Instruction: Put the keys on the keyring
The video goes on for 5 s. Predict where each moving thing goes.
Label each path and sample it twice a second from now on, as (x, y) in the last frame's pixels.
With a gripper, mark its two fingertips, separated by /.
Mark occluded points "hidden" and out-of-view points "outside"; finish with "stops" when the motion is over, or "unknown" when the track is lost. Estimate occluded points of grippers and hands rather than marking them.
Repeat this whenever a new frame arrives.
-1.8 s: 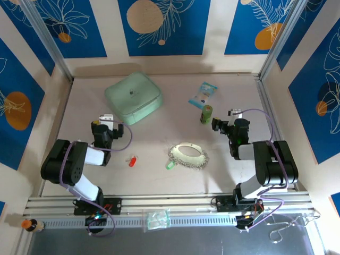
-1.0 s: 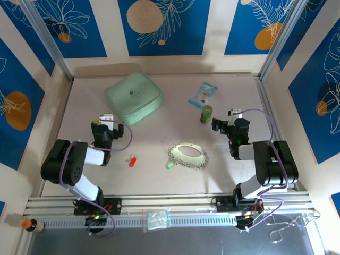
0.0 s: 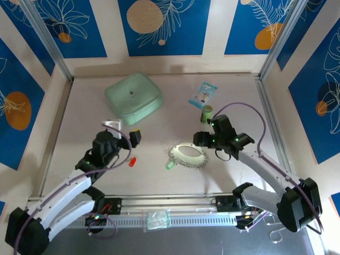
metal keyring plate with small rings: (188, 156) (188, 156) (188, 156) (188, 156) (194, 159) (202, 164) (203, 164) (203, 164) (203, 164) (203, 165) (196, 150)
robot's left gripper: (120, 127)/(137, 129) (143, 147)/(158, 150) (144, 149)/(160, 150) (142, 149)/(158, 150) (142, 149)/(157, 150) (142, 149)/(158, 150) (142, 149)/(158, 151) (142, 150)/(158, 151) (142, 150)/(158, 151) (141, 149)/(157, 150) (136, 139)/(153, 141)
robot's right gripper: (197, 139)/(210, 140) (188, 156)/(196, 155) (183, 167)/(191, 165) (179, 163)/(186, 161) (190, 166)/(191, 165) (192, 160)/(199, 159) (190, 147)/(196, 147) (188, 151)/(194, 150) (191, 150)/(193, 150) (192, 151)/(192, 151) (190, 136)/(190, 136)

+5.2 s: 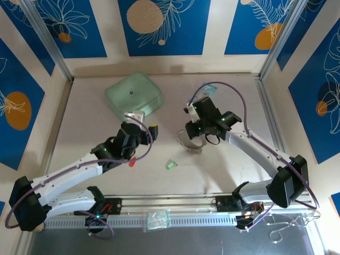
metal keyring plate with small rings: (192, 140) (176, 133) (167, 131) (165, 135) (162, 139) (162, 140) (158, 140) (159, 143) (161, 144) (162, 145) (163, 146)
robot's left gripper: (135, 122)/(153, 125) (135, 109)/(148, 113) (144, 109)/(152, 115) (154, 126)/(157, 130) (159, 131)/(160, 133) (160, 133)/(160, 133) (158, 133)/(158, 133) (157, 137)/(157, 137) (158, 138)/(158, 138) (158, 139)/(158, 139) (157, 136)/(159, 142)
robot's right gripper: (189, 129)/(189, 129) (172, 122)/(172, 121) (165, 119)/(165, 119) (162, 126)/(162, 126) (160, 130)/(160, 129) (159, 131)/(159, 131) (170, 130)/(172, 123) (165, 137)/(165, 131) (161, 139)/(161, 134) (160, 138)/(160, 138) (165, 138)/(165, 138)

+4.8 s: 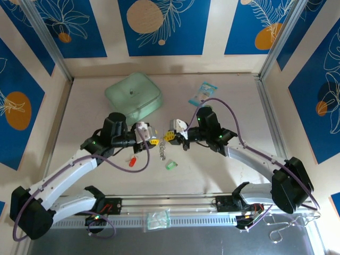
metal keyring plate with small rings: (163, 146) (165, 147) (165, 148) (165, 148) (164, 148) (164, 149) (165, 150) (164, 150) (164, 149) (161, 147) (156, 144)
robot's left gripper: (157, 134)/(159, 140) (160, 139)/(161, 144) (161, 138)/(162, 142) (162, 140)/(162, 140) (163, 141)/(163, 141) (163, 142)/(163, 142) (160, 138)/(162, 145) (161, 140)/(162, 145) (162, 143)/(162, 143) (160, 141)/(160, 141) (155, 138)/(155, 138)
robot's right gripper: (164, 138)/(164, 138) (165, 139)/(165, 138) (164, 140)/(164, 140) (164, 141)/(164, 137) (165, 142)/(166, 137) (165, 143)/(165, 141) (165, 142)/(165, 141) (164, 143)/(164, 143) (163, 143)/(163, 142) (170, 141)/(171, 134) (170, 147)/(174, 144)

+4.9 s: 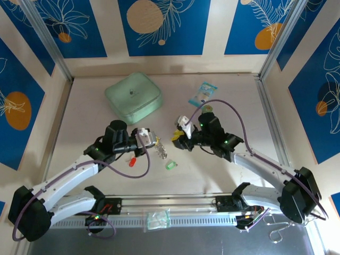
metal keyring plate with small rings: (158, 146) (149, 141) (145, 140) (145, 142) (146, 143) (148, 143) (148, 143) (148, 143) (147, 143) (148, 144) (151, 148)
key with green tag: (171, 165) (171, 165) (172, 164) (175, 163) (177, 163) (178, 163) (178, 163) (178, 163) (178, 162) (177, 161) (174, 157)
robot's left gripper: (157, 139)/(157, 139) (149, 133)/(149, 133) (143, 135)/(143, 135) (145, 138)/(145, 138) (145, 138)/(145, 138) (145, 139)/(145, 139) (146, 139)/(146, 139) (146, 139)/(146, 139) (146, 139)/(146, 139) (146, 139)/(146, 139) (148, 141)/(148, 141)
robot's right gripper: (172, 139)/(174, 135) (173, 158)/(178, 156) (175, 167)/(180, 165) (174, 164)/(179, 162) (181, 161)/(187, 159) (183, 161)/(187, 159) (185, 161)/(187, 160) (185, 161)/(187, 161) (185, 161)/(187, 160) (186, 160)/(186, 160) (179, 154)/(179, 154)

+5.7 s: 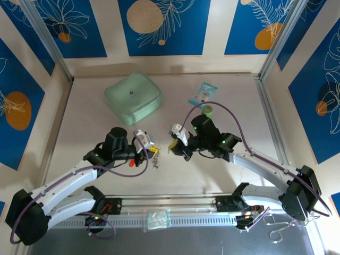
key with green tag: (170, 150) (167, 150) (164, 149) (163, 148) (164, 146) (164, 145) (164, 146) (163, 151) stops
robot's right gripper: (170, 148)/(170, 148) (164, 149)/(164, 149) (163, 147)/(163, 147) (163, 145)/(164, 145) (164, 142)/(165, 142) (165, 142)/(165, 142) (166, 143)/(169, 138) (164, 149)/(165, 142) (163, 148)/(164, 144) (163, 148)/(163, 147) (162, 149)/(162, 149)

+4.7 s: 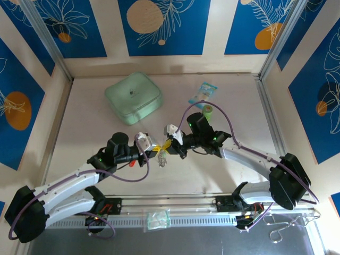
robot's right gripper: (163, 148)/(163, 148) (163, 150)/(163, 150) (166, 152)/(167, 145) (166, 153)/(167, 149) (166, 152)/(166, 151) (166, 155)/(166, 152) (166, 154)/(167, 148) (165, 151)/(165, 151) (166, 153)/(166, 152) (166, 153)/(166, 149) (169, 156)/(170, 151)

